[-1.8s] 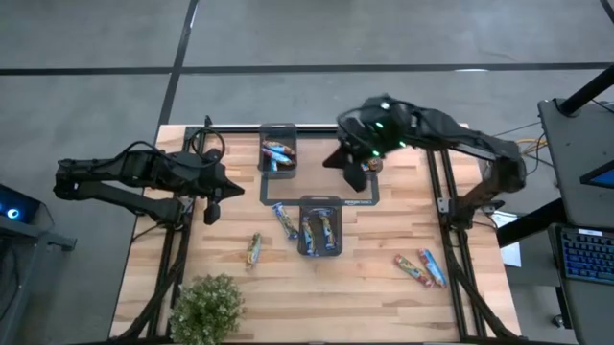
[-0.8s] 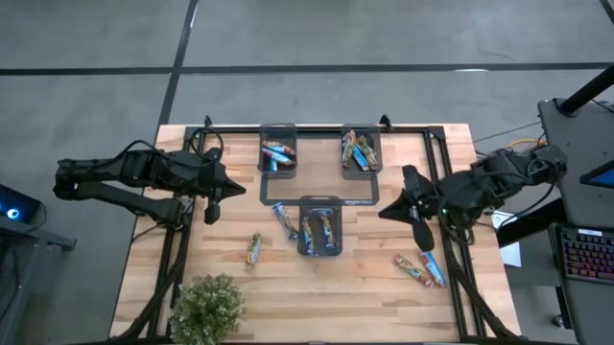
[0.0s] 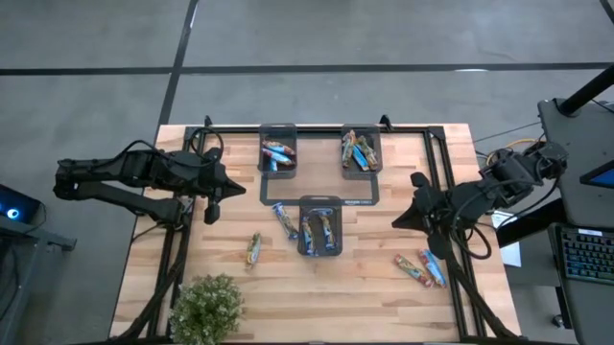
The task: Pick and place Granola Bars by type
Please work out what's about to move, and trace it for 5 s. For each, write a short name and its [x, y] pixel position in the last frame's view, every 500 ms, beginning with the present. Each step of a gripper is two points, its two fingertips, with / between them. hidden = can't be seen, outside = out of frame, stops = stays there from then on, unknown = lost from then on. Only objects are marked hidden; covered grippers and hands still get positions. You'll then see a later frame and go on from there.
robot's right gripper: [394, 226]/[394, 226] [398, 219]/[398, 219] [400, 220]/[400, 220] [399, 233]/[399, 228] [399, 254]/[402, 238] [409, 269]/[411, 252] [418, 274]/[423, 259] [413, 274]/[419, 262] [410, 275]/[416, 264] stops

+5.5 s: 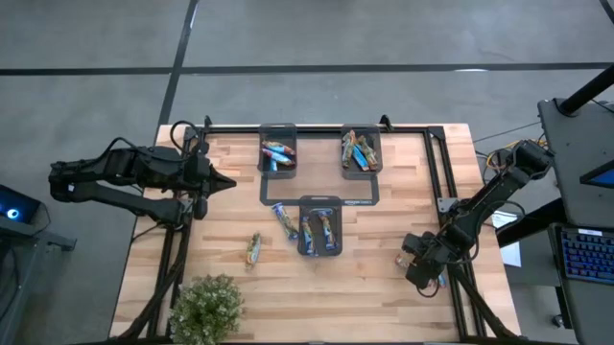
robot's right gripper: [408, 275]/[412, 264] [406, 276]/[411, 265] [403, 279]/[408, 267] [404, 278]/[409, 267] [418, 281]/[422, 268] [414, 287]/[418, 273] [405, 296]/[408, 282] [409, 289]/[412, 275] [412, 283]/[416, 270] stops

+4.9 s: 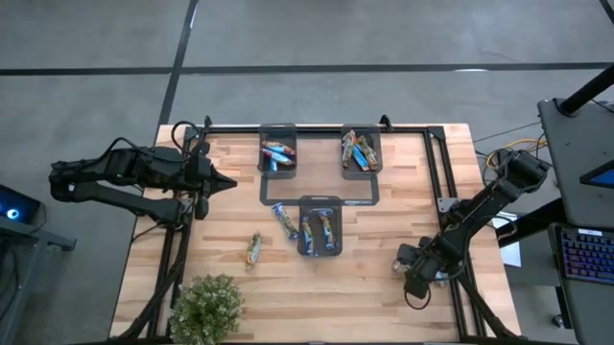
granola bar with red-ended wrapper: [411, 271] [411, 271] [411, 271] [411, 272] [405, 273] [388, 269] [358, 231] [347, 188] [340, 165] [320, 152] [297, 131]
robot's right gripper: [411, 282]/[416, 270] [411, 282]/[416, 271] [413, 280]/[414, 275] [413, 280]/[414, 278] [411, 283]/[412, 280] [388, 276]/[389, 273] [358, 236]/[359, 234] [346, 192]/[347, 190] [342, 170]/[343, 169] [319, 156]/[320, 155] [296, 135]/[298, 133]

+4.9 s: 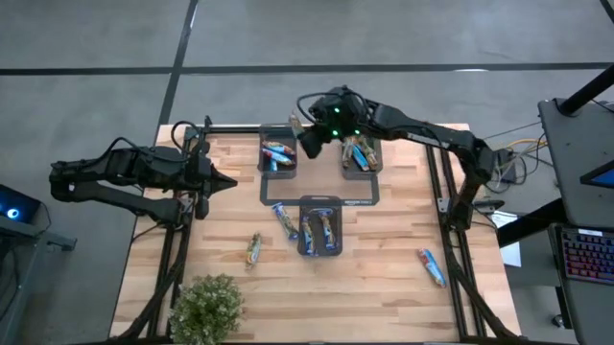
granola bar with red-ended wrapper: [299, 131] [281, 127] [281, 131] [280, 137] [280, 144] [286, 156] stops
robot's right gripper: [299, 137]/[300, 135] [280, 130]/[281, 130] [278, 132]/[280, 132] [279, 138]/[281, 138] [279, 142]/[281, 142] [276, 149]/[284, 152] [275, 147]/[284, 149] [277, 139]/[280, 139] [282, 138]/[282, 138] [289, 139]/[289, 139] [331, 141]/[331, 141]

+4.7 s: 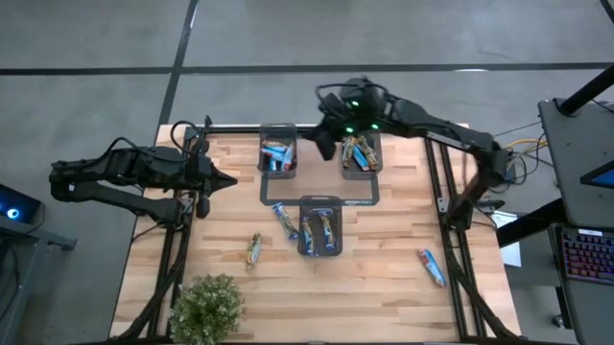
robot's left gripper: [237, 181]/[237, 181] [237, 181]/[237, 181] [238, 181]/[238, 181] [240, 180]/[240, 180] [247, 178]/[247, 181] [251, 175]/[254, 187] [258, 181]/[259, 193] [250, 196]/[256, 205] [251, 214]/[261, 219] [246, 232]/[258, 237] [248, 235]/[260, 240]
robot's right gripper: [304, 136]/[304, 136] [347, 149]/[347, 149] [377, 185]/[377, 185] [387, 198]/[387, 198] stops

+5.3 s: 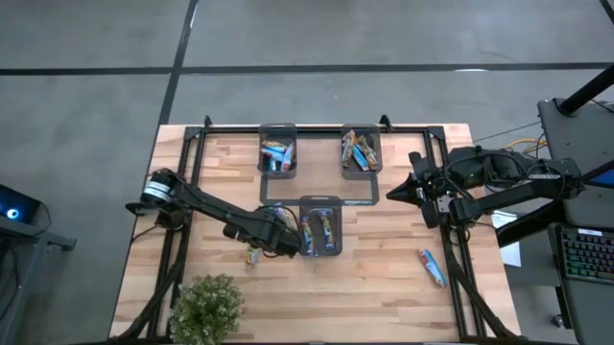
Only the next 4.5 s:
granola bar with tan and blue wrapper: [253, 251] [253, 251] [253, 251] [253, 251] [253, 251] [253, 252] [252, 250] [265, 237] [282, 221] [300, 205]
robot's left gripper: [250, 236]/[261, 241] [246, 235]/[257, 239] [251, 237]/[262, 240] [250, 241]/[261, 245] [249, 242]/[260, 246] [250, 245]/[256, 247] [250, 246]/[253, 248] [246, 242]/[250, 244] [254, 227]/[258, 229] [298, 200]/[301, 201]

